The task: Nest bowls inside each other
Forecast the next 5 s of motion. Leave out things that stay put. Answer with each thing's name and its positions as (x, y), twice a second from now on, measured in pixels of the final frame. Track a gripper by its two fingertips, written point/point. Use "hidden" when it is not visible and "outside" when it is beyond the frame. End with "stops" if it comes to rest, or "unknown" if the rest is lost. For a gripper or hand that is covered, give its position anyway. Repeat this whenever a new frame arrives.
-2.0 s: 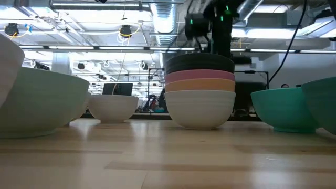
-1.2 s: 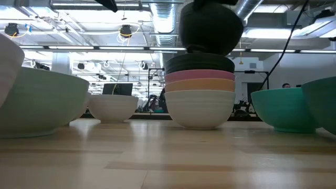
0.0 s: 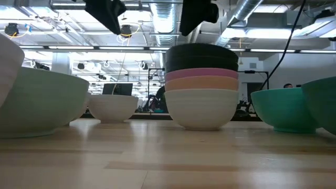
white ribbed bowl: (113, 108) (113, 108) (113, 108) (113, 108) (123, 90) (149, 45) (175, 0) (185, 13) (194, 27) (200, 35) (202, 45)
robot's left gripper: (120, 34)/(118, 34) (118, 68)/(116, 67) (113, 81)/(109, 81) (108, 100)/(103, 101) (112, 110)/(109, 112) (132, 76)/(132, 76) outside (171, 30)/(171, 30) (175, 32)/(175, 32) (178, 47)/(178, 47) (188, 45)/(183, 45)
robot's right gripper: (183, 31)/(185, 35) (185, 26)/(189, 30) outside/(185, 2) (183, 2)/(193, 10) (188, 5)/(198, 12) outside/(219, 0) (225, 2)/(236, 9) outside/(238, 8) outside/(239, 3) stops

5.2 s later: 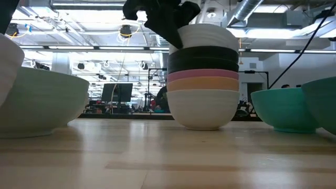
white ribbed bowl: (204, 49) (204, 55) (204, 60) stops
off-white bowl: (58, 109) (58, 109) (58, 109) (58, 109) (58, 109) (58, 109) (58, 109) (58, 109) (58, 109) (70, 93) hidden
robot's left gripper: (190, 46)/(181, 47) (183, 46)/(177, 46) (169, 40)/(165, 39) (124, 44)/(123, 43) (62, 69)/(65, 66) (57, 80)/(53, 80) (68, 88)/(63, 86) (69, 90)/(63, 87) (68, 107)/(63, 105) (70, 100)/(70, 100) (144, 3)/(144, 3)
robot's right gripper: outside/(240, 2) outside/(240, 3) outside/(240, 2) outside/(247, 5) (233, 2)/(247, 11) (232, 5)/(246, 13) (233, 4)/(246, 12) (233, 3)/(247, 11) (233, 2)/(247, 11) (233, 4)/(246, 12) (243, 29)/(256, 32)

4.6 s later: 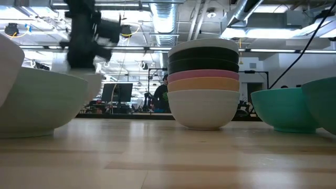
off-white bowl: (74, 89) hidden (198, 15) (197, 23) (199, 33) (205, 46) (204, 53) stops
teal bowl: (292, 110) (292, 110) (292, 110) (292, 110) (292, 110) (292, 110) (292, 110) (292, 110) (292, 110) (292, 110) (293, 91)
robot's left gripper: (79, 88)/(79, 88) outside (195, 35)/(195, 35) (191, 55)/(191, 55) (192, 51)/(192, 51) (197, 50)/(200, 42) (189, 43)/(191, 38) (187, 9)/(187, 3) outside outside outside
robot's right gripper: (233, 5)/(246, 13) (250, 38)/(263, 40) (271, 20)/(280, 25) (266, 26)/(276, 31) (262, 27)/(273, 32) (261, 27)/(272, 32) (261, 28)/(272, 33) (288, 46)/(300, 48) (299, 87)/(318, 89) (310, 100)/(331, 103) (327, 106)/(330, 106)

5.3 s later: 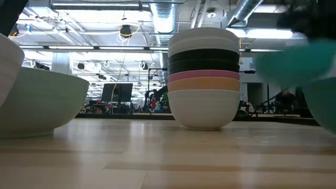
teal bowl: (295, 64) (231, 0) (205, 8) (206, 30) (205, 43) (204, 46) stops
pale green bowl: (30, 101) (30, 101) (30, 101) (30, 101) (30, 101) (30, 101) (30, 101) (29, 99) (85, 45) (182, 0) (200, 29)
robot's left gripper: outside outside (115, 3)/outside (104, 8)/(101, 2) (105, 9)/(103, 4) (95, 28)/(92, 23) (55, 85)/(47, 83) (43, 103)/(27, 100) (106, 62)/(106, 61) (183, 13)/(183, 13) (192, 49)/(192, 49)
robot's right gripper: (319, 66)/(320, 66) (252, 9)/(254, 10) (226, 25)/(228, 26) (229, 41)/(232, 42) (218, 38)/(225, 41) (221, 24)/(236, 31) outside outside/(247, 2) outside/(259, 4) (261, 4)/(278, 14) (267, 13)/(286, 25)

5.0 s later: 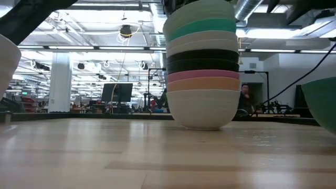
pale green bowl: (200, 29) (201, 32) (202, 34) (203, 35) (203, 35) (203, 35) (203, 35) (203, 36) (203, 38) stops
dark green bowl: (335, 106) (335, 106) (335, 106) (335, 94) hidden hidden hidden (205, 0) (202, 9) (203, 19) (202, 29)
robot's left gripper: (192, 49)/(192, 49) (192, 12)/(193, 5) outside outside (93, 1)/outside (89, 8)/(85, 0) (70, 43)/(65, 38) (61, 30)/(52, 18) (59, 27)/(50, 16) (60, 27)/(51, 17) (61, 25)/(51, 13)
robot's right gripper: (267, 13)/(286, 25) (273, 25)/(293, 39) outside outside outside outside outside (229, 2)/(231, 4) (226, 16)/(229, 18) (228, 17)/(232, 19) (215, 2)/(233, 14)

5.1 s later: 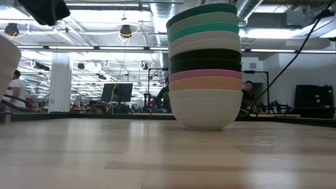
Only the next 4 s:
pale beige bowl: (0, 81) hidden hidden hidden (90, 0) hidden (197, 15) (199, 15) (201, 15)
robot's left gripper: (54, 23)/(40, 7) outside outside outside (5, 80)/(5, 80) outside (187, 24)/(187, 24) (188, 34)/(188, 33) (193, 31)/(197, 23)
robot's right gripper: outside/(233, 4) outside outside outside outside outside outside outside outside

